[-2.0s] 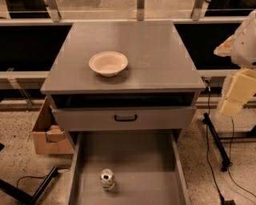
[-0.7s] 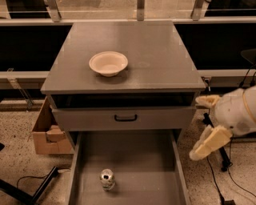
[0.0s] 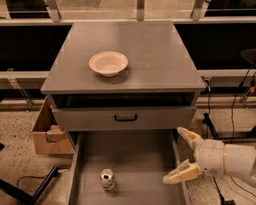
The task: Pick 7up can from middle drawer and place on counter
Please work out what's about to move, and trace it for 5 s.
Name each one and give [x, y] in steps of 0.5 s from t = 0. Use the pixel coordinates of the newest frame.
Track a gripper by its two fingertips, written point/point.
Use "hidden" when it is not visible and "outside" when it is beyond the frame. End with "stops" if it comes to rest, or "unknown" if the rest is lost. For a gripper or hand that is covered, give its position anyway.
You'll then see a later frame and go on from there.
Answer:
7up can: [107, 180] [107, 180] [107, 180] [107, 180] [107, 180] [107, 180] [107, 180] [107, 179] [103, 181] [101, 183] [107, 183]
robot gripper: [178, 129]/[164, 181] [176, 130]/[162, 182] [166, 136]/[154, 187] [148, 152]/[136, 200] [135, 162]/[123, 203] [127, 160]/[115, 203] [118, 158]/[106, 201] [109, 162]/[98, 201] [100, 168]/[93, 195] [97, 174]/[91, 192] [102, 172]/[96, 188]

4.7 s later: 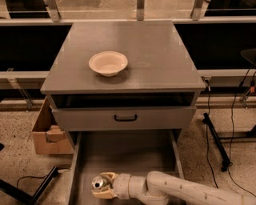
7up can: [102, 184] [110, 183] [123, 154] [140, 109] [150, 82] [154, 70] [155, 66] [151, 39] [141, 19] [125, 11] [112, 23]
robot gripper: [98, 175]/[92, 192] [104, 171]/[98, 186] [117, 140]/[111, 153] [134, 96]/[128, 104] [143, 70]/[137, 74] [147, 57]/[141, 60] [148, 54]/[142, 56] [144, 26]/[139, 26] [134, 8]/[130, 8] [119, 0]/[115, 0] [106, 12]/[102, 12]

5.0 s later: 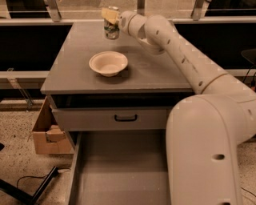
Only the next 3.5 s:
7up can: [112, 23] [110, 32] [108, 34] stops
robot gripper: [106, 12]/[102, 12] [104, 22]/[100, 23] [102, 25]/[98, 27] [101, 25]/[97, 28] [100, 22]/[96, 30] [101, 18]/[96, 25] [101, 13]/[97, 20] [102, 10]/[97, 17]

